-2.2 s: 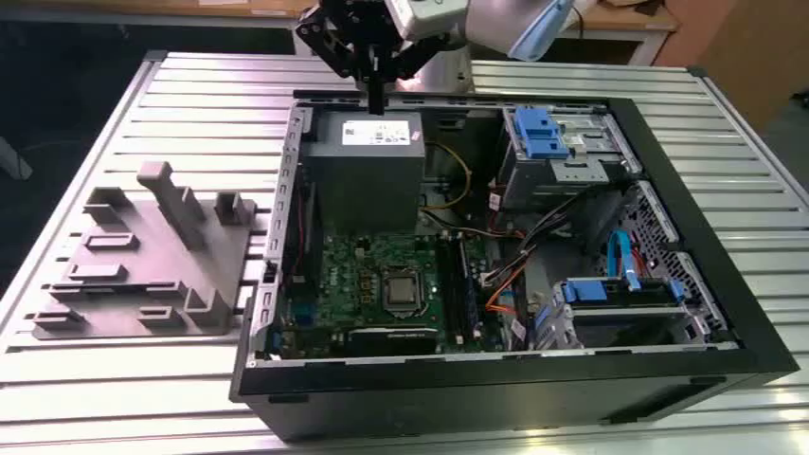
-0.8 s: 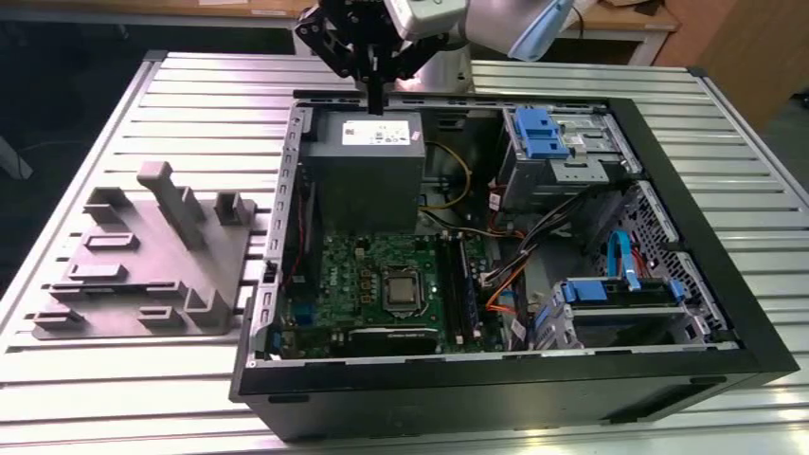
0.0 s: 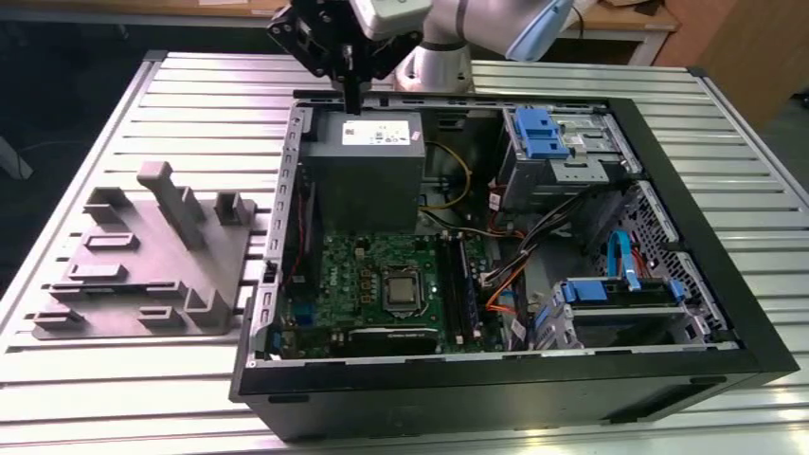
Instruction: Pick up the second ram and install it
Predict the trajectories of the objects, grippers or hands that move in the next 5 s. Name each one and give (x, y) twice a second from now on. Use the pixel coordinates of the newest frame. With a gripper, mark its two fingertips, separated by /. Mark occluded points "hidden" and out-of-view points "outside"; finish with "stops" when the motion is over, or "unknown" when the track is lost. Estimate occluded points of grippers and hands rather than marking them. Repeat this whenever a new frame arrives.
gripper: (356, 116)/(356, 116) (338, 116)/(338, 116) (325, 116)/(324, 116) (312, 116)/(311, 116) (300, 116)/(300, 116) (290, 117)/(289, 117) (280, 117)/(280, 117) (273, 118)/(273, 118) (265, 120)/(265, 120) (257, 122)/(256, 122) (250, 125)/(249, 125)

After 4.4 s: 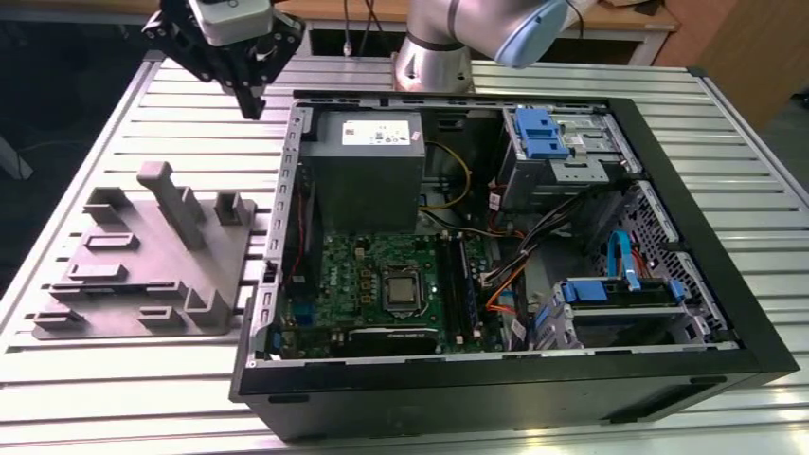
gripper: (258, 122)/(258, 122) (251, 124)/(251, 124) (246, 127)/(245, 127) (241, 130)/(240, 130) (232, 134)/(232, 134) (222, 138)/(222, 138) (213, 141)/(212, 141) (202, 143)/(202, 143) (191, 144)/(191, 144) (181, 146)/(181, 146) (172, 148)/(172, 148)

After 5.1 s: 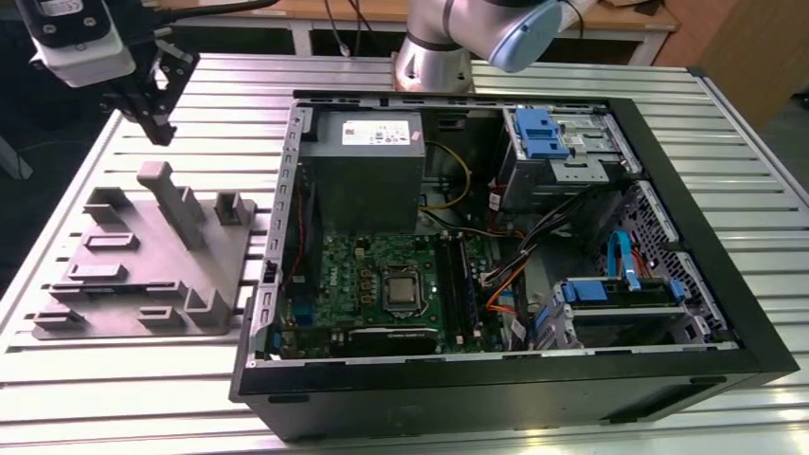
gripper: (171, 148)/(170, 148) (163, 150)/(163, 150) (157, 153)/(157, 153) (152, 155)/(152, 155) (147, 158)/(147, 158) (141, 161)/(141, 161) (132, 165)/(132, 165) (126, 169)/(126, 169) (121, 174)/(121, 174) (117, 179)/(116, 179) (113, 184)/(113, 184)

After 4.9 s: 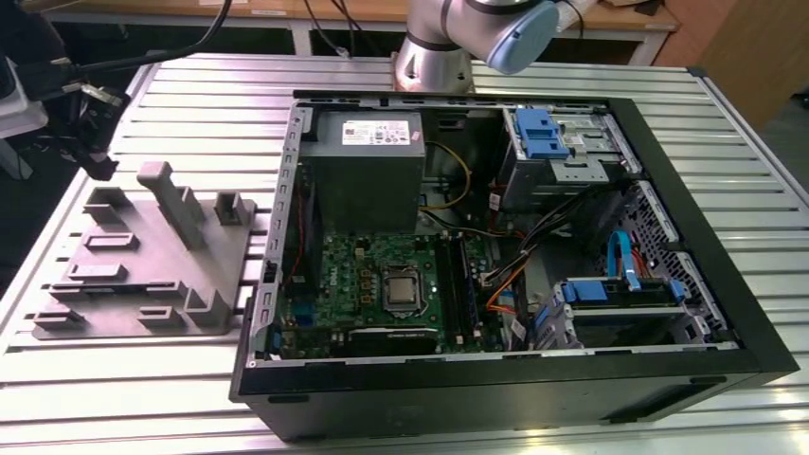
gripper: (114, 183)/(114, 183) (111, 189)/(110, 189) (107, 196)/(107, 196) (104, 203)/(103, 203) (104, 209)/(104, 209) (107, 215)/(106, 215) (108, 221)/(107, 221) stops

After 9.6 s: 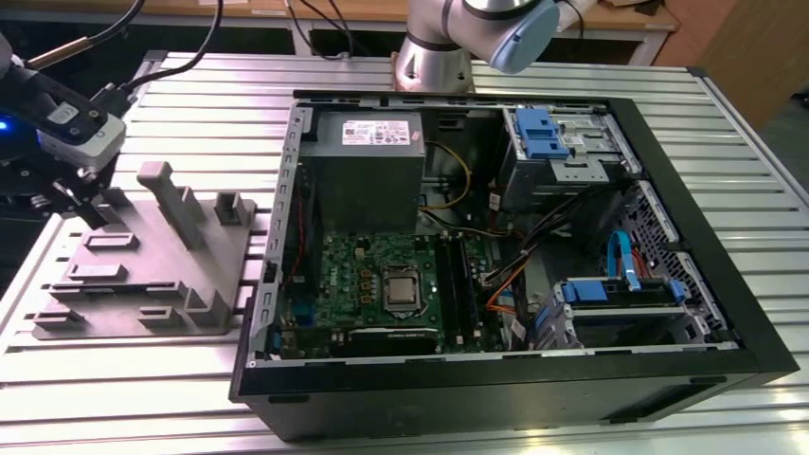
gripper: (105, 229)/(105, 229) (104, 230)/(104, 230) (104, 231)/(104, 231) (104, 232)/(103, 232) (100, 238)/(100, 238) (100, 240)/(100, 240) (102, 241)/(102, 242) stops

